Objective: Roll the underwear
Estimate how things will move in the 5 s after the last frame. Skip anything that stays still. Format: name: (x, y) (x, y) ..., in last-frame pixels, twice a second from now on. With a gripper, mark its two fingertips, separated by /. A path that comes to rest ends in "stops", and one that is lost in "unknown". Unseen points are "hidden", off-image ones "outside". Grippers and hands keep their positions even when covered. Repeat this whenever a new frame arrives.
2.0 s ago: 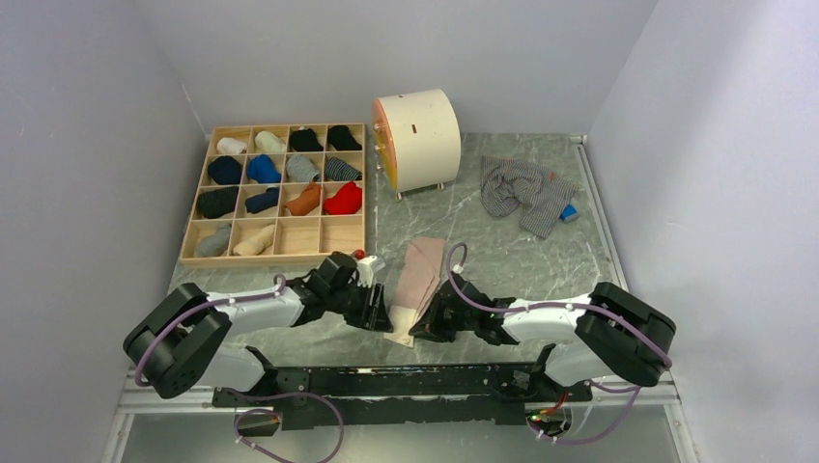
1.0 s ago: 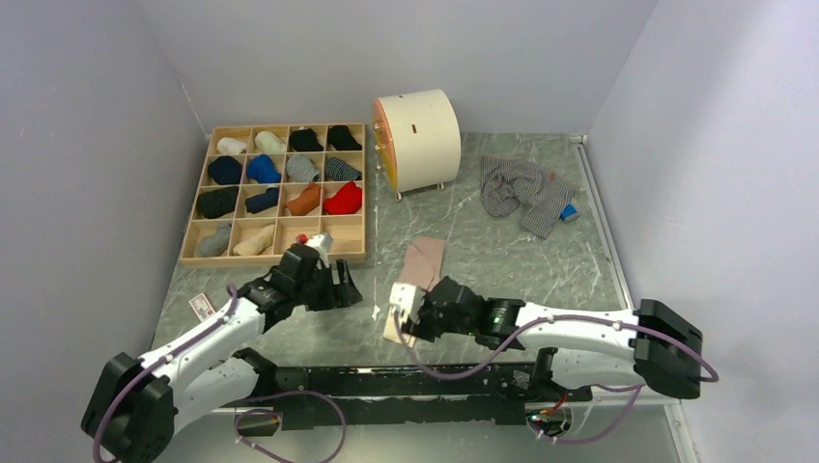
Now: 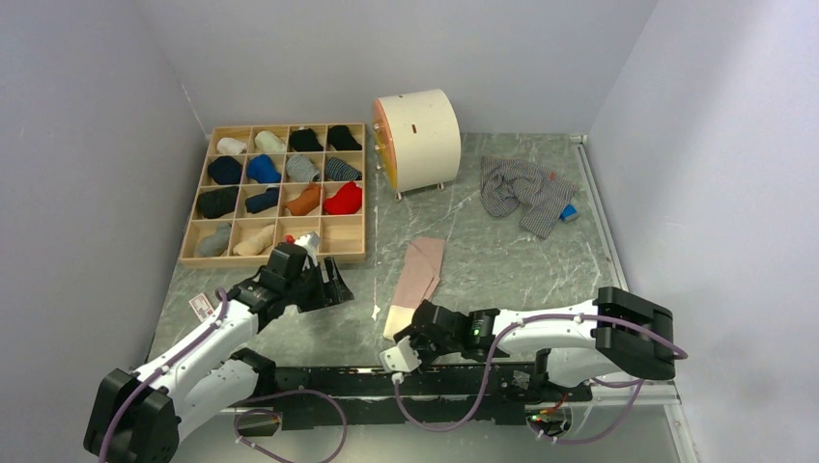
robot's left gripper: (328, 302)/(352, 295) (329, 302)/(352, 296) (331, 302)/(356, 296) (340, 308)/(362, 303) (344, 309)/(366, 305) (359, 316)/(381, 318) (370, 318)/(389, 322) (370, 311)/(392, 317) (374, 318)/(392, 326) (385, 315)/(392, 317) (389, 316)/(395, 318)
robot's right gripper: (413, 347)/(406, 332) (404, 340)/(403, 339) (396, 343)/(396, 342) (393, 339)/(393, 339) (397, 328)/(397, 328) (407, 324)/(407, 325) (411, 325)/(411, 325) (412, 325)/(413, 325) (408, 323)/(409, 323) (408, 319)/(415, 321) (401, 313)/(407, 308)

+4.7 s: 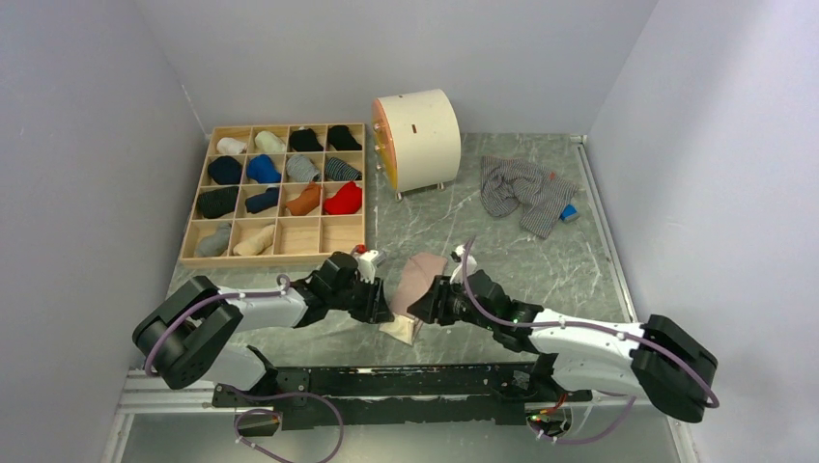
robot's left gripper: (387, 316)/(393, 318) (389, 316)/(395, 318) (389, 316)/(394, 318) (390, 317)/(394, 319) (391, 318)/(395, 319) (393, 318)/(397, 319) (393, 318)/(397, 320) (393, 318)/(397, 320) (393, 319)/(398, 321) (365, 307)/(384, 307) (356, 322)/(374, 317)
robot's right gripper: (408, 308)/(417, 308) (400, 319)/(404, 316) (415, 329)/(420, 326) (400, 315)/(410, 305) (412, 313)/(425, 299) (392, 348)/(402, 321) (402, 349)/(407, 318) (405, 341)/(408, 320) (408, 331)/(409, 324) (402, 334)/(403, 330) (383, 343)/(385, 339)

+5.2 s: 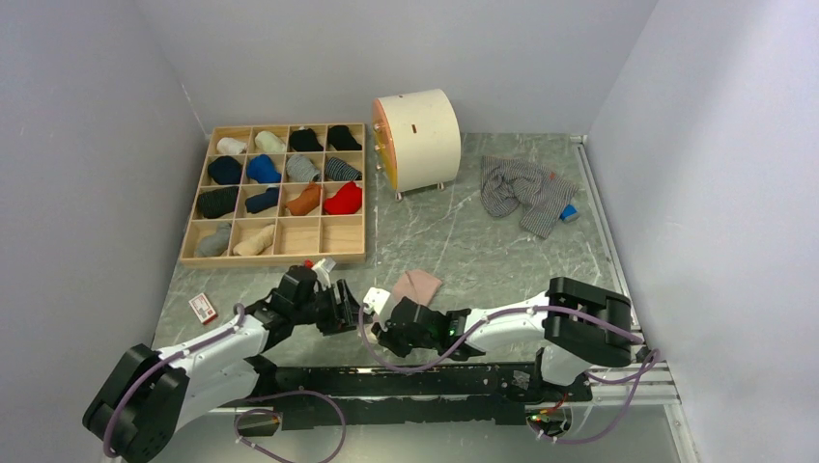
robot's left gripper: (355, 327)/(371, 320) (362, 330)/(365, 328) (358, 329)/(360, 328) (358, 329)/(360, 328) (359, 329)/(361, 328) (357, 329)/(359, 328) (347, 326)/(365, 318) (346, 328)/(359, 323) (343, 328)/(367, 318) (349, 335)/(365, 328) (359, 337)/(360, 337)
robot's right gripper: (379, 343)/(382, 338) (372, 354)/(380, 336) (379, 350)/(393, 323) (367, 361)/(380, 338) (361, 354)/(371, 341) (365, 346)/(369, 340) (361, 347)/(361, 346) (369, 349)/(369, 348) (371, 346)/(371, 346) (370, 346)/(371, 346) (367, 347)/(375, 339)

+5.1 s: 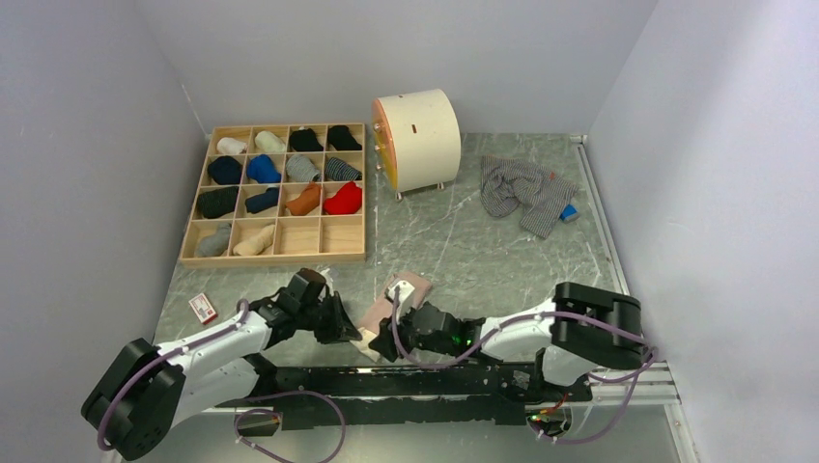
robot's left gripper: (359, 337)/(359, 336) (359, 337)/(360, 337) (359, 337)/(360, 337) (347, 332)/(369, 321) (342, 323)/(367, 313) (349, 329)/(371, 319) (364, 332)/(369, 330) (370, 330)/(370, 330) (370, 330)/(370, 330) (355, 326)/(377, 316) (354, 327)/(373, 319)
robot's right gripper: (369, 344)/(379, 333) (362, 355)/(371, 337) (369, 347)/(372, 342) (371, 345)/(371, 345) (379, 343)/(379, 343) (381, 343)/(381, 343) (381, 342)/(382, 342) (376, 333)/(388, 318) (382, 343)/(387, 334) stops

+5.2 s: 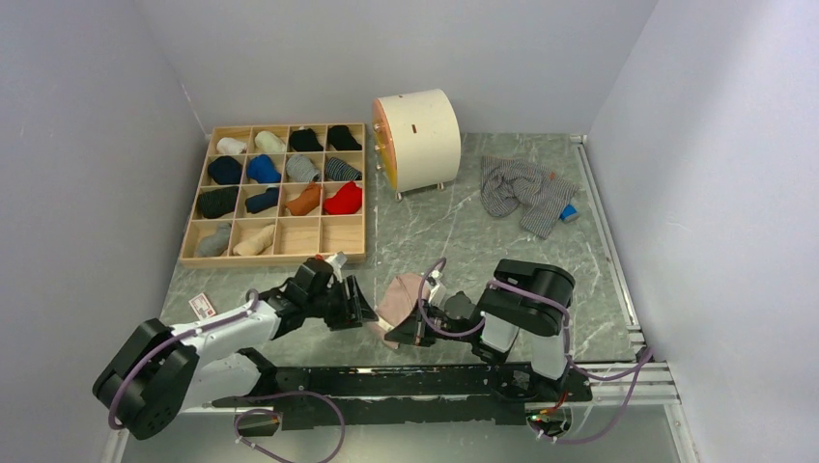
robot's left gripper: (362, 323)/(377, 317) (373, 321)/(379, 319) (375, 320)/(381, 318) (374, 320)/(383, 318) (372, 321)/(392, 314) (381, 321)/(385, 320) (381, 321)/(385, 320) (378, 321)/(394, 315) (374, 319)/(395, 312) (386, 316)/(396, 313) (391, 315)/(397, 313)
robot's right gripper: (386, 338)/(386, 338) (382, 327)/(394, 326) (385, 332)/(399, 320) (387, 335)/(391, 331) (389, 333)/(392, 331) (386, 335)/(395, 330) (381, 339)/(394, 328) (389, 334)/(391, 333) (405, 324)/(406, 324) (402, 325)/(406, 324) (392, 320)/(405, 310)

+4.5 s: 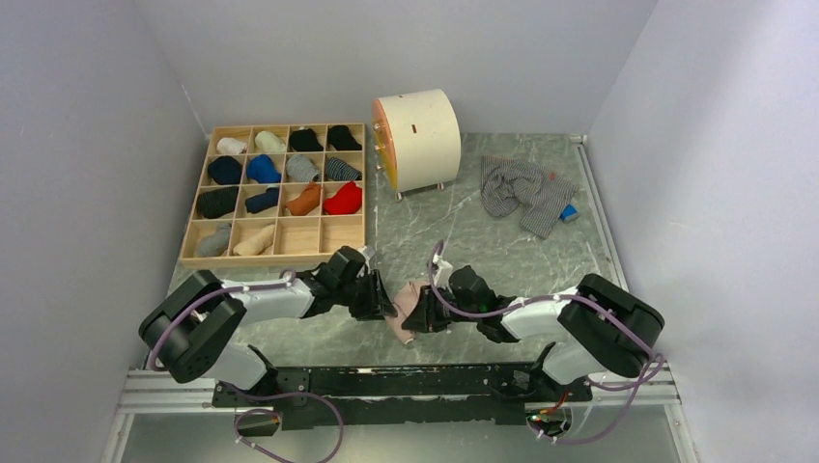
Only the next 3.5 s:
robot's left gripper: (387, 316)/(396, 313) (391, 315)/(397, 313) (390, 316)/(398, 312) (384, 313)/(407, 305) (399, 307)/(407, 304) (400, 305)/(407, 302) (398, 305)/(411, 300) (400, 303)/(414, 299)
robot's right gripper: (402, 325)/(406, 324) (392, 322)/(405, 312) (402, 328)/(405, 325) (409, 319)/(411, 318) (410, 319)/(415, 318) (400, 305)/(413, 297) (410, 316)/(414, 314) (419, 313)/(421, 312)

